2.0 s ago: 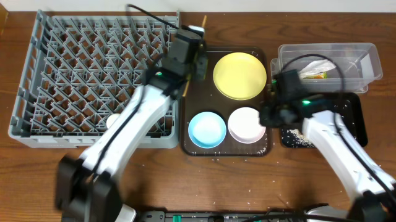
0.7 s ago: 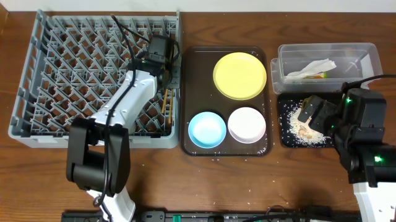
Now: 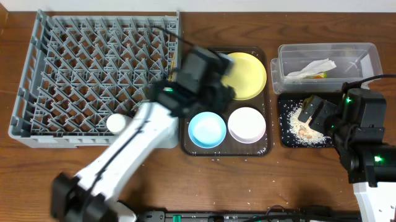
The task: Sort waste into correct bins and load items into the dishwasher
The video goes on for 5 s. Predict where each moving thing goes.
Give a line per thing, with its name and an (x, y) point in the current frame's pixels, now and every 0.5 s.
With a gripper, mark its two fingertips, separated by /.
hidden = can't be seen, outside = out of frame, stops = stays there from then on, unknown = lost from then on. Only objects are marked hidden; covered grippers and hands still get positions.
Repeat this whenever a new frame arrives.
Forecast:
pale pink bowl: (247, 125) (247, 125) (250, 119) (198, 96) (118, 64) (125, 72) (135, 77) (145, 84) (148, 85) (152, 87) hidden
robot's left gripper: (220, 88)/(235, 96) (231, 107)/(241, 114) (237, 115)/(238, 116) (180, 68)/(181, 69) (103, 60)/(104, 60) (109, 66)/(109, 67) (129, 67)/(134, 71) (164, 69)/(171, 72) (131, 71)/(132, 71) (156, 78)/(157, 77) (182, 88)/(185, 89)

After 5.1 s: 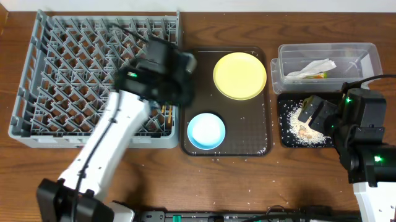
light blue bowl: (206, 131) (215, 133) (225, 134) (227, 134) (228, 126) (148, 91) (84, 69) (73, 74) (64, 76) (63, 75) (69, 76)
robot's left gripper: (190, 95)/(193, 95) (217, 130)/(218, 130) (249, 134)/(252, 135) (202, 127)/(214, 131) (214, 133)/(214, 133) (114, 68)/(116, 68) (66, 70)/(68, 70) (44, 75)/(46, 75) (55, 76)/(56, 76) (49, 71)/(50, 71) (53, 77)/(54, 77)

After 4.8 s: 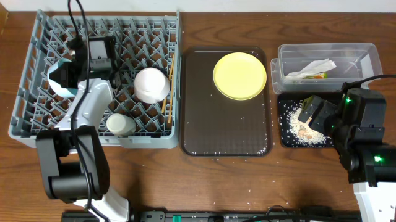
light blue bowl: (64, 78) (76, 75) (75, 75) (74, 75) (67, 76) (66, 75) (70, 75) (73, 75) hidden hidden hidden
robot's left gripper: (52, 77)/(53, 77) (66, 72)/(66, 72) (65, 73)/(66, 73) (63, 72)/(64, 72) (63, 69)/(64, 69) (65, 73)/(65, 73) (63, 66)/(64, 66) (63, 70)/(64, 70) (77, 67)/(81, 69) (102, 50)/(111, 52) (93, 61)/(99, 61)

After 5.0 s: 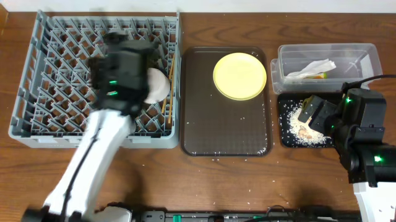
yellow plate: (239, 76) (239, 76) (239, 76) (239, 76) (239, 76) (239, 76) (239, 76) (239, 75) (222, 84) (208, 102) (203, 106)
robot's left gripper: (93, 61)/(99, 61) (128, 66)/(129, 66) (111, 73)/(112, 73) (106, 66)/(117, 65) (112, 91)/(135, 88) (118, 111)/(146, 107) (119, 111)/(148, 107) (118, 113)/(149, 109) (118, 113)/(150, 109) (139, 104)/(168, 104) (164, 106)/(181, 108)
robot's right gripper: (305, 102)/(337, 117) (305, 102)/(337, 117) (305, 102)/(337, 117) (305, 102)/(337, 117) (304, 101)/(335, 116) (252, 103)/(281, 109) (240, 88)/(252, 99) (240, 94)/(244, 101) (241, 102)/(241, 102) (235, 99)/(235, 99) (230, 96)/(230, 96)

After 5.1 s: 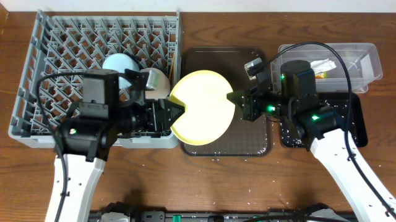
yellow plate: (202, 107) (174, 105) (103, 70) (93, 63) (83, 65) hidden hidden (97, 73) stops
robot's left gripper: (172, 108)/(184, 109) (157, 107)/(160, 108) (86, 77)/(90, 76) (92, 60)/(95, 61) (72, 63)/(76, 64) (81, 63)/(84, 64) (73, 65)/(96, 69) (70, 61)/(102, 60) (93, 89)/(128, 87) (96, 113)/(131, 111) (96, 113)/(132, 112)
robot's right gripper: (227, 96)/(227, 96) (218, 100)/(234, 91) (224, 95)/(247, 87) (225, 98)/(250, 90) (226, 100)/(251, 92) (226, 100)/(251, 93) (227, 104)/(252, 97) (227, 104)/(252, 97) (246, 100)/(276, 92) (266, 105)/(301, 95) (267, 128)/(300, 120)

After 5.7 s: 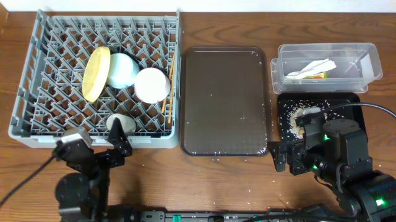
robot's left gripper: (85, 127)/(118, 119) (103, 130)/(131, 124) stops
robot's right gripper: (269, 144)/(302, 137) (269, 144)/(302, 137) (269, 144)/(302, 137) (269, 144)/(302, 137) (269, 144)/(302, 137) (301, 119)/(338, 120) (295, 126)/(330, 124) (289, 127)/(323, 125) stops

